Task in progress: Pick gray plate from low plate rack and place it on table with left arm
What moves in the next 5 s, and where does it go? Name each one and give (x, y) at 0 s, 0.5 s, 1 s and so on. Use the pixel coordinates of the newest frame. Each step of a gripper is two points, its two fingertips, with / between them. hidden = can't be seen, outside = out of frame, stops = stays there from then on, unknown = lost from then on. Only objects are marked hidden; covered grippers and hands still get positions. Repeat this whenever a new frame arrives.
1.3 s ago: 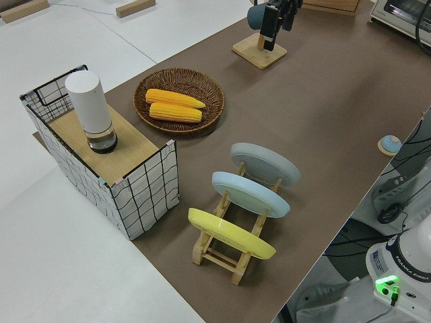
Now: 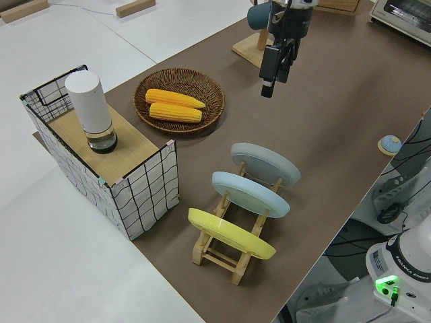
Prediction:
gray plate: (265, 165) (265, 165) (265, 165) (266, 163) (266, 161) (267, 155) (273, 139) (292, 105) (308, 82) (313, 82) (311, 92)
black robot gripper: (267, 96)/(281, 81) (257, 142)/(272, 122) (258, 167)/(272, 146) (261, 167)/(270, 153) (263, 164)/(268, 156) (265, 157)/(267, 153) (272, 140)/(274, 136) (290, 107)/(292, 104) (304, 86)/(306, 83) (307, 87)/(309, 84) (304, 97)/(306, 93)

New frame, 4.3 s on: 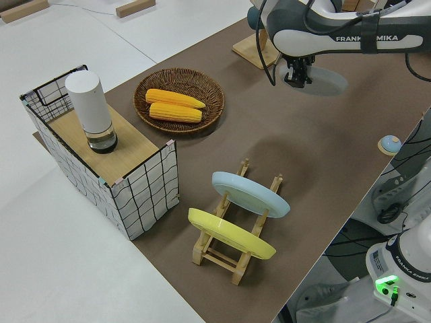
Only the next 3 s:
gray plate: (314, 79) (312, 89) (309, 98) (304, 108) (300, 113) stops
black robot gripper: (308, 84)/(310, 81) (305, 94)/(307, 90) (302, 104)/(304, 100) (296, 111)/(302, 100) (286, 104)/(300, 84) (276, 75)/(294, 56) (268, 54)/(290, 36)

